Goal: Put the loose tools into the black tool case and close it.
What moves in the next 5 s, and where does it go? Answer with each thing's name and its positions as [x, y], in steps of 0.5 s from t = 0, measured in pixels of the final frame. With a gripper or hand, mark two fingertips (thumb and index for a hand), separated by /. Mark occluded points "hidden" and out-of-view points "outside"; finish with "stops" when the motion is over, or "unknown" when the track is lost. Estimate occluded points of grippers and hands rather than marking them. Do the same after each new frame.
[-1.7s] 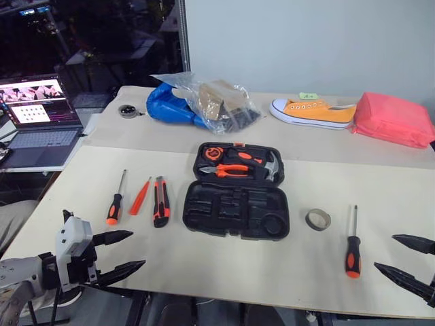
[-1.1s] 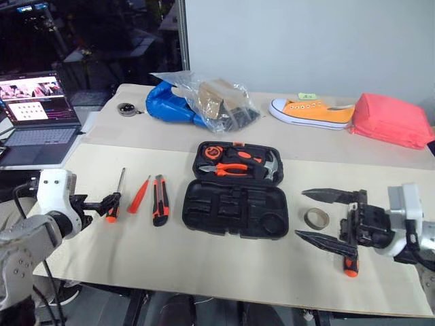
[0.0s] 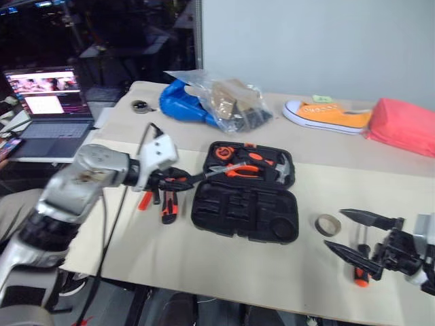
black tool case: [246, 194] [241, 193] [237, 191] [236, 189] [236, 189] [235, 190] [235, 190] [237, 190] [231, 188] [234, 189] [234, 190]
black and orange screwdriver: [197, 177] [212, 184] [221, 188] [220, 186] [221, 186] [223, 188] [223, 188] [225, 188] [217, 186] stops
black and orange screwdriver: [362, 256] [358, 253] [355, 251] [356, 250] [356, 249] [355, 249] [354, 248] [366, 249] [290, 203] [251, 196] [247, 199]
slim orange tester screwdriver: [149, 194] [144, 195] [141, 196] [141, 196] hidden [143, 194] [141, 198] stops
orange and black utility knife: [170, 199] [165, 201] [162, 202] [163, 201] [165, 201] [164, 202] stops
roll of tape: [328, 225] [323, 222] [319, 221] [320, 220] [320, 220] [319, 220] [319, 220] [321, 221] [315, 218] [319, 221] [320, 221]
left gripper: [188, 174]/[194, 186] [203, 181]/[205, 189] [211, 184]/[210, 190] [215, 179]/[215, 186] [224, 178]/[224, 183] [224, 183]/[224, 186] [232, 189]/[232, 219] [236, 189]/[239, 226] [183, 195]/[193, 228] [154, 202]/[166, 234] [151, 203]/[162, 235]
right gripper: [339, 211]/[324, 241] [347, 198]/[330, 230] [348, 189]/[332, 222] [341, 187]/[325, 219] [340, 192]/[321, 220] [344, 197]/[319, 219] [375, 224]/[344, 243] [374, 244]/[359, 249] [289, 201]/[285, 206] [257, 193]/[257, 200] [255, 194]/[254, 203]

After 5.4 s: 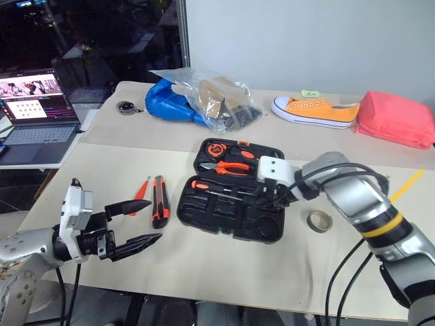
slim orange tester screwdriver: [139, 198] [139, 198] [139, 198] [138, 197] [139, 196] [154, 197] [195, 204] [211, 201] [212, 199] stops
left gripper: [152, 202]/[162, 234] [147, 202]/[158, 233] [141, 202]/[154, 230] [134, 197]/[147, 213] [132, 198]/[142, 204] [147, 198]/[153, 201] [185, 201]/[187, 207] [201, 196]/[201, 205] [202, 192]/[201, 201] [203, 190]/[202, 197] [204, 188]/[203, 192]
right gripper: [254, 194]/[254, 205] [244, 190]/[246, 195] [245, 198]/[244, 203] [247, 192]/[245, 210] [253, 186]/[249, 221] [267, 188]/[261, 229] [298, 199]/[287, 240] [310, 204]/[296, 245] [309, 206]/[294, 246] [308, 208]/[293, 249] [308, 209]/[293, 250]

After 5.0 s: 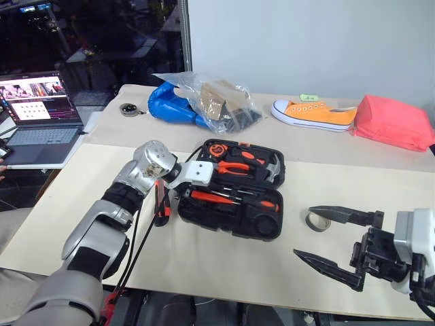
orange and black utility knife: [162, 202] [164, 201] [162, 202] [164, 203] [165, 202] [167, 202] [179, 206] [197, 210] [215, 215] [219, 215] [221, 216]
left gripper: [204, 188]/[203, 192] [215, 183]/[214, 187] [213, 191]/[211, 195] [197, 192]/[202, 195] [178, 194]/[190, 193] [158, 195]/[179, 192] [171, 200]/[185, 204] [188, 204]/[194, 212] [206, 207]/[203, 220] [210, 207]/[208, 222] [216, 208]/[214, 222]
right gripper: [308, 209]/[293, 250] [307, 202]/[292, 242] [307, 199]/[294, 240] [303, 196]/[291, 237] [295, 193]/[285, 234] [288, 190]/[280, 231] [296, 193]/[287, 233] [304, 196]/[293, 237] [311, 200]/[299, 240] [317, 205]/[305, 245] [322, 207]/[311, 248]

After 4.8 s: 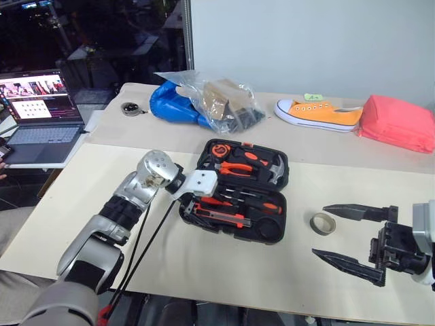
roll of tape: [322, 224] [324, 225] [322, 223] [322, 224] [321, 223] [325, 225] [321, 222] [306, 207] [283, 211] [277, 223] [271, 231]
left gripper: [213, 205]/[210, 225] [222, 213]/[221, 219] [227, 214]/[226, 218] [222, 208]/[220, 212] [221, 206]/[219, 211] [218, 194]/[218, 217] [225, 187]/[228, 223] [218, 189]/[224, 227] [205, 188]/[213, 221] [196, 176]/[206, 203] [186, 160]/[202, 176]
right gripper: [322, 209]/[311, 249] [321, 204]/[310, 245] [318, 209]/[308, 251] [316, 210]/[306, 251] [317, 210]/[304, 248] [324, 215]/[312, 236] [326, 219]/[315, 229] [305, 208]/[299, 215] [280, 205]/[276, 213] [275, 201]/[270, 211] [274, 188]/[271, 197]

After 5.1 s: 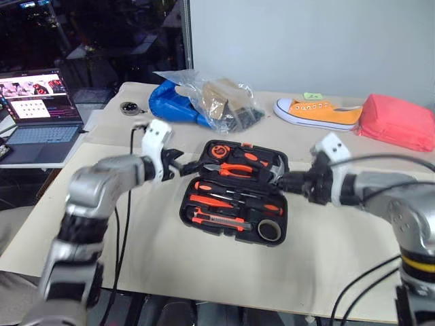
black tool case: [237, 194] [239, 194] [236, 192] [238, 192] [236, 192] [230, 176] [229, 186] [193, 226] [194, 243] [196, 246] [192, 240]
black and orange screwdriver: [222, 190] [223, 190] [221, 188] [222, 189] [222, 190] [213, 181] [212, 193] [183, 216] hidden hidden hidden
black and orange screwdriver: [252, 204] [254, 205] [251, 202] [253, 203] [251, 203] [242, 194] [241, 207] [213, 233] hidden hidden hidden
slim orange tester screwdriver: [213, 202] [213, 202] [211, 200] [213, 200] [212, 200] [203, 191] [201, 204] [171, 229] hidden hidden hidden
orange and black utility knife: [220, 220] [221, 221] [218, 219] [220, 219] [219, 219] [209, 209] [207, 223] [175, 251] hidden hidden hidden
roll of tape: [269, 230] [271, 233] [268, 229] [270, 230] [268, 230] [257, 221] [256, 235] [227, 263] hidden hidden hidden
left gripper: [184, 153]/[203, 164] [198, 157]/[206, 160] [200, 157]/[208, 160] [202, 153]/[207, 156] [200, 152]/[205, 156] [192, 136]/[196, 139] [186, 149]/[187, 154] [141, 188]/[143, 194] [124, 235]/[122, 259] [134, 242]/[130, 276] [147, 242]/[141, 279]
right gripper: [278, 178]/[277, 185] [281, 166]/[280, 170] [288, 160]/[288, 164] [290, 166]/[290, 170] [287, 164]/[287, 170] [283, 158]/[287, 167] [288, 170]/[288, 175] [310, 225]/[306, 235] [293, 277]/[291, 285] [262, 295]/[261, 301] [232, 285]/[232, 289]

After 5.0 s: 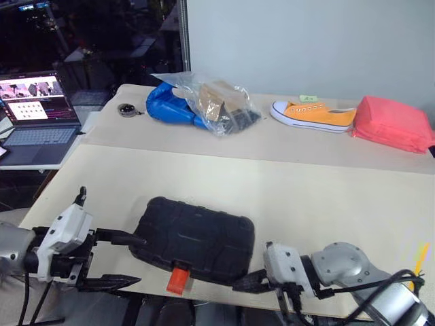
black tool case: [192, 240] [190, 215] [190, 215] [188, 215] [194, 213] [237, 191] [241, 190] [239, 190] [237, 190] [235, 189] [233, 189]
left gripper: [147, 242]/[141, 279] [149, 223]/[152, 255] [134, 200]/[152, 217] [105, 201]/[126, 206] [122, 205]/[141, 214] [171, 189]/[190, 197] [175, 182]/[185, 202] [205, 191]/[208, 213] [219, 195]/[219, 218] stops
right gripper: [232, 285]/[232, 289] [232, 200]/[235, 204] [240, 194]/[241, 198] [248, 204]/[249, 207] [248, 209]/[249, 213] [279, 179]/[281, 188] [318, 179]/[307, 189] [274, 202]/[258, 212] [258, 211]/[242, 220] [254, 211]/[242, 220] [251, 211]/[240, 219]
human hand: outside outside outside outside [15, 185]/[20, 192] [20, 194]/[26, 199] outside outside outside outside outside

